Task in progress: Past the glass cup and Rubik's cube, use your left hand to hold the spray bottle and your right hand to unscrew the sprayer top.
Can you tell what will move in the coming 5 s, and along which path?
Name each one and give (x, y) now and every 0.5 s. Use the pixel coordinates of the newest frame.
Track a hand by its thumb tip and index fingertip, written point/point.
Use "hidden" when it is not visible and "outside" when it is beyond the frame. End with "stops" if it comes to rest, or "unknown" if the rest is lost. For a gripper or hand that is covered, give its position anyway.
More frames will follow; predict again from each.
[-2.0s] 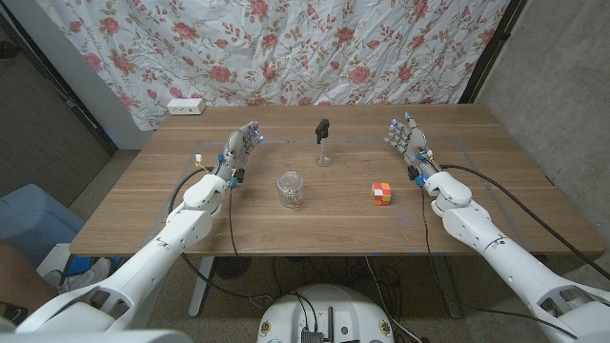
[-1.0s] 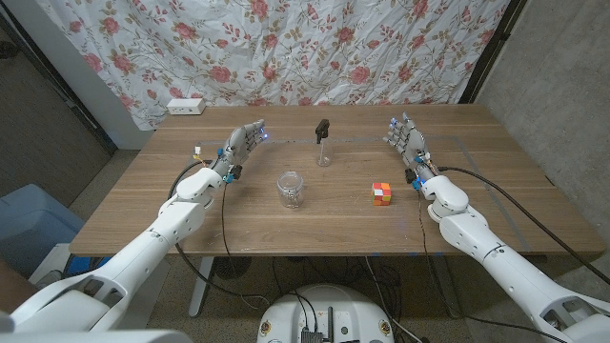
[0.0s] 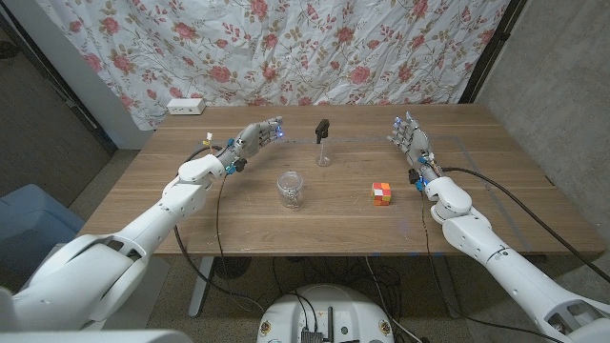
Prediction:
left robot hand: (276, 122)/(281, 118) (285, 122)/(289, 119) (292, 125)/(297, 121) (299, 129)/(304, 123) (304, 134)/(311, 127) (307, 139)/(315, 131) (311, 145)/(318, 135) (315, 148)/(320, 138) (319, 150)/(324, 140) (322, 152)/(327, 144) (326, 154)/(330, 147)
right robot hand: (408, 113)/(397, 119) (411, 114)/(399, 119) (414, 115)/(403, 120) (417, 115)/(406, 120) (420, 115)/(409, 120) (422, 116)/(412, 121) (423, 118)/(413, 123) (424, 119)/(414, 124) stops

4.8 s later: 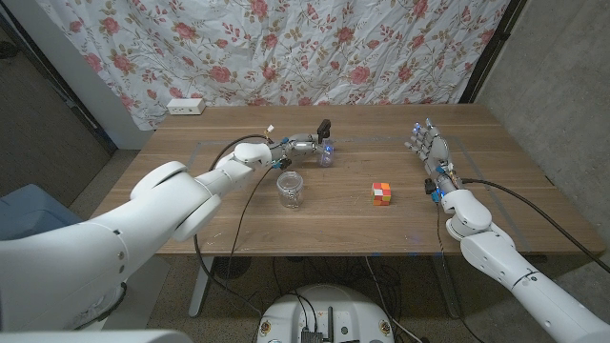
clear spray bottle with black sprayer: (325, 146) (327, 146) (326, 144) (323, 142) (317, 139) (312, 136) stops
left robot hand: (324, 153)/(329, 147) (328, 154)/(331, 148) (328, 154)/(330, 147) (326, 153)/(327, 145) (322, 153)/(323, 143) (318, 152)/(318, 141) (314, 152)/(316, 141) stops
right robot hand: (428, 119)/(417, 125) (430, 120)/(418, 126) (430, 119)/(418, 124) (429, 117)/(418, 122) (424, 115)/(414, 120) (417, 112)/(409, 118) (402, 112)/(399, 111) (387, 111)/(389, 103) (374, 111)/(378, 101) (368, 109)/(372, 100) (366, 106)/(371, 99)

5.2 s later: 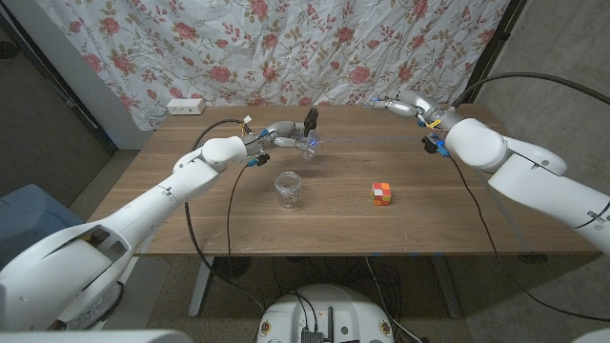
right robot hand: (365, 105)/(371, 98) (354, 107)/(361, 101) (343, 108)/(351, 103) (333, 109)/(338, 105) (322, 108)/(322, 103) (316, 108)/(316, 104) (315, 112)/(316, 106) (314, 116)/(318, 110) (314, 120)/(319, 112) (315, 123)/(320, 114) (317, 125)/(321, 115)

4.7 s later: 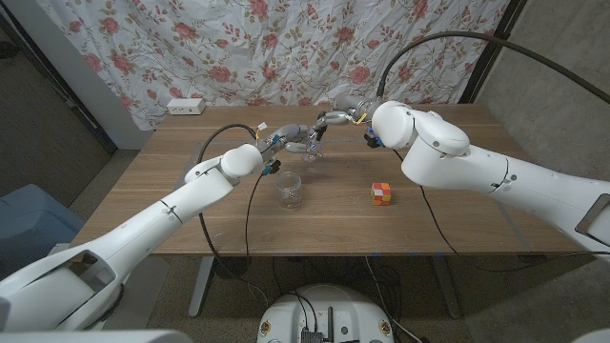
right robot hand: (315, 125)/(320, 114) (317, 126)/(321, 115) (319, 126)/(322, 115) (321, 127)/(322, 115) (324, 127)/(321, 116) (325, 126)/(319, 117) (327, 125)/(319, 118) (329, 124)/(319, 117) (330, 122)/(320, 113) (332, 120)/(320, 110) (328, 114)/(321, 105)

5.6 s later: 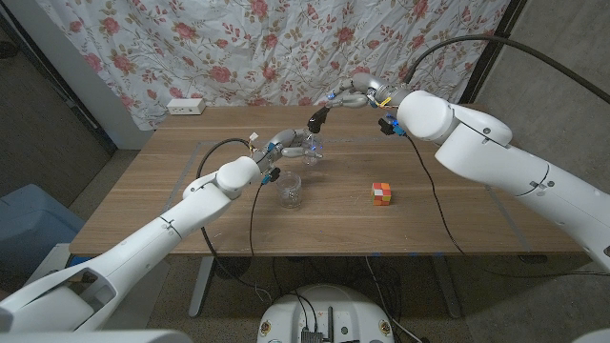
right robot hand: (324, 106)/(322, 100) (320, 102)/(318, 102) (317, 105)/(315, 105) (315, 106)/(314, 106) (313, 106)/(313, 107) (307, 105)/(314, 108) (302, 111)/(314, 110) (304, 118)/(316, 110) (307, 122)/(318, 109) (310, 124)/(319, 108) (313, 125)/(319, 107)

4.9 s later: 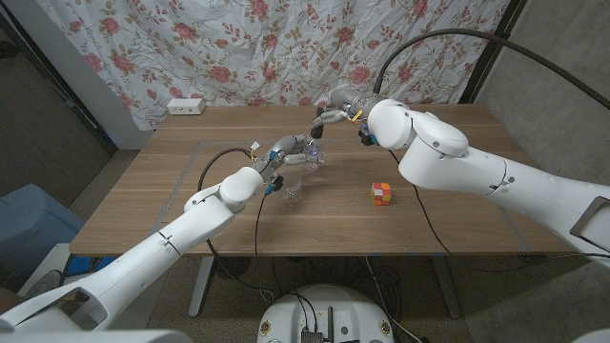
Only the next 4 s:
right robot hand: (313, 125)/(319, 108) (315, 128)/(319, 107) (317, 129)/(318, 108) (320, 125)/(318, 109) (323, 122)/(317, 110) (326, 120)/(316, 111) (328, 119)/(317, 113) stops

